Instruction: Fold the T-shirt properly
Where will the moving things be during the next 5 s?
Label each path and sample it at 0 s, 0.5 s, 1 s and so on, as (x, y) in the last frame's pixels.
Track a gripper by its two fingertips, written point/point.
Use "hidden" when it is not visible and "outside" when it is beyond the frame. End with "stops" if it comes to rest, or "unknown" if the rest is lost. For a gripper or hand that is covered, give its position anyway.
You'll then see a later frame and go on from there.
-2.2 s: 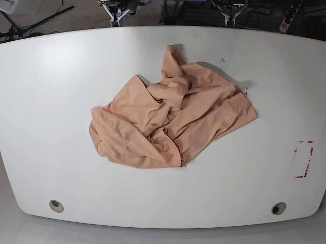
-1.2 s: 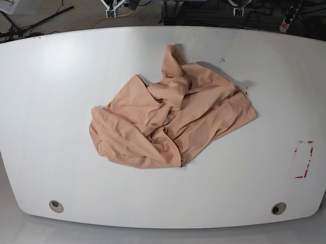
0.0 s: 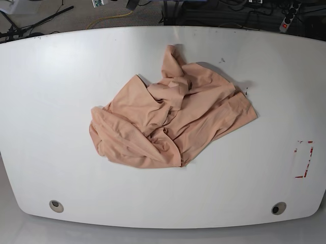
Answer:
robot's left gripper: (258, 2)/(240, 0) (266, 14)/(247, 12) (273, 34)/(253, 34) (282, 58)/(256, 57) (286, 71)/(260, 68) (288, 67)/(263, 64) (289, 68)/(263, 65) (290, 78)/(265, 76) (290, 96)/(265, 96) (267, 115)/(243, 111) (254, 114)/(232, 108)
robot's right gripper: outside (117, 10)/(109, 12) (110, 46)/(102, 47) (119, 66)/(101, 69) (124, 95)/(99, 100) (127, 120)/(103, 126) (132, 132)/(109, 139) (125, 132)/(115, 134) (122, 133)/(121, 133) (123, 129)/(122, 130) (123, 126)/(122, 127)

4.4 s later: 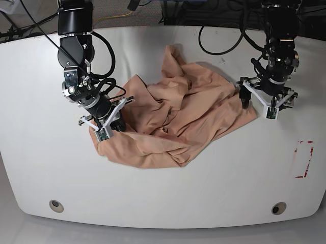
peach T-shirt: (168, 116) (169, 116) (170, 115) (177, 110) (182, 113) (186, 137) (186, 184) (194, 208) (189, 182) (180, 145) (176, 118)
robot's left gripper: (271, 114)/(246, 110) (254, 114)/(231, 108) (241, 113)/(239, 112) (245, 112)/(244, 111) (261, 129)/(260, 129) (276, 166)/(274, 166) (303, 208)/(301, 207) outside (307, 186)/(306, 185) (299, 125)/(298, 124) (293, 82)/(292, 82)
robot's right gripper: (123, 130)/(122, 130) (124, 128)/(123, 128) (115, 124)/(114, 125) (101, 125)/(100, 125) (94, 148)/(93, 148) (82, 191)/(81, 191) outside outside (56, 215)/(56, 215) (74, 144)/(74, 144) (78, 102)/(78, 103)

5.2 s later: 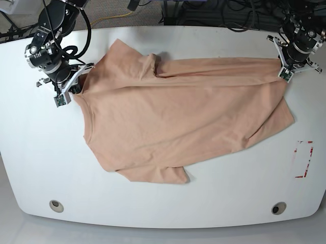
peach T-shirt: (176, 109) (176, 103) (175, 102) (174, 102) (174, 102) (174, 102) (174, 101) stops
robot's left gripper: (286, 72)/(285, 71) (285, 68)/(284, 67) (287, 74)/(272, 64) (309, 80)/(292, 74) (311, 80)/(294, 76) (311, 80)/(294, 76) (309, 80)/(286, 75) (301, 78)/(278, 70) (301, 63)/(279, 54) (286, 66)/(281, 64) (286, 64)/(285, 64)
robot's right gripper: (78, 90)/(78, 90) (86, 76)/(86, 76) (88, 70)/(71, 74) (93, 60)/(77, 63) (106, 46)/(92, 46) (110, 51)/(101, 51) (106, 41)/(106, 42) stops

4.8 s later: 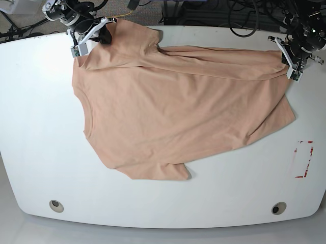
peach T-shirt: (174, 100) (177, 98) (181, 96) (183, 93) (182, 95) (184, 106) (185, 110) stops
robot's left gripper: (285, 65)/(284, 65) (297, 63)/(296, 63) (302, 65)/(302, 64) (300, 40)/(299, 40) (298, 62)/(297, 62) (307, 88)/(307, 88) (303, 99)/(303, 98) (298, 107)/(288, 103) (313, 112)/(298, 107) (314, 89)/(300, 85) (298, 93)/(294, 92)
robot's right gripper: (108, 42)/(107, 43) (108, 41)/(108, 41) (105, 34)/(105, 34) (102, 32)/(102, 32) (102, 48)/(101, 48) (100, 73)/(100, 73) (96, 89)/(96, 89) (95, 81)/(81, 84) (98, 64)/(79, 67) (104, 61)/(86, 63) (95, 63)/(94, 63)

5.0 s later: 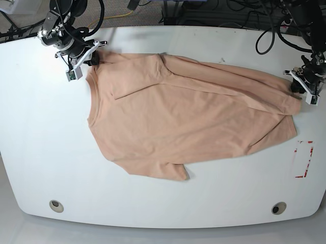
peach T-shirt: (183, 112) (180, 100) (180, 95) (179, 90) (179, 89) (179, 89) (179, 89) (179, 89) (180, 90) (180, 91) (183, 95)
robot's left gripper: (299, 93)/(294, 92) (298, 70)/(296, 69) (302, 58)/(294, 55) (324, 70)/(314, 67) outside/(320, 97) outside/(319, 101) (325, 100)/(316, 98) (317, 112)/(300, 108) (302, 117)/(285, 115) (288, 121)/(285, 121) (288, 143)/(287, 143)
robot's right gripper: (95, 63)/(94, 63) (87, 51)/(86, 51) (85, 45)/(80, 46) (77, 58)/(61, 60) (86, 96)/(68, 98) (94, 134)/(78, 136) (114, 145)/(100, 145) (125, 143)/(123, 143) (125, 142)/(124, 142) (125, 141)/(124, 141) (119, 146)/(119, 146)

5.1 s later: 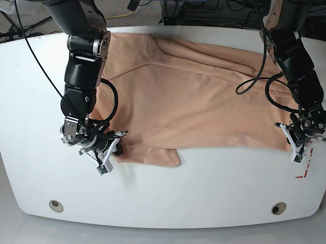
peach T-shirt: (185, 98) (186, 105) (186, 99) (181, 83) (181, 75) (184, 70) (197, 76) (197, 76) (197, 83) (195, 89) (194, 90)
robot's left gripper: (290, 145)/(290, 145) (295, 148)/(295, 148) (302, 139)/(301, 139) (301, 113)/(301, 113) (308, 101)/(303, 99) (325, 108)/(311, 105) (323, 116)/(309, 113) (314, 100)/(300, 98) (305, 86)/(296, 85) (298, 82)/(288, 80) (298, 81)/(288, 80)
robot's right gripper: (119, 151)/(118, 152) (110, 156)/(110, 157) (103, 134)/(102, 134) (108, 93)/(107, 93) (114, 72)/(106, 76) (103, 74)/(84, 75) (115, 77)/(98, 80) (150, 82)/(138, 88) (134, 85)/(128, 88) (107, 108)/(100, 112) (141, 123)/(124, 131)

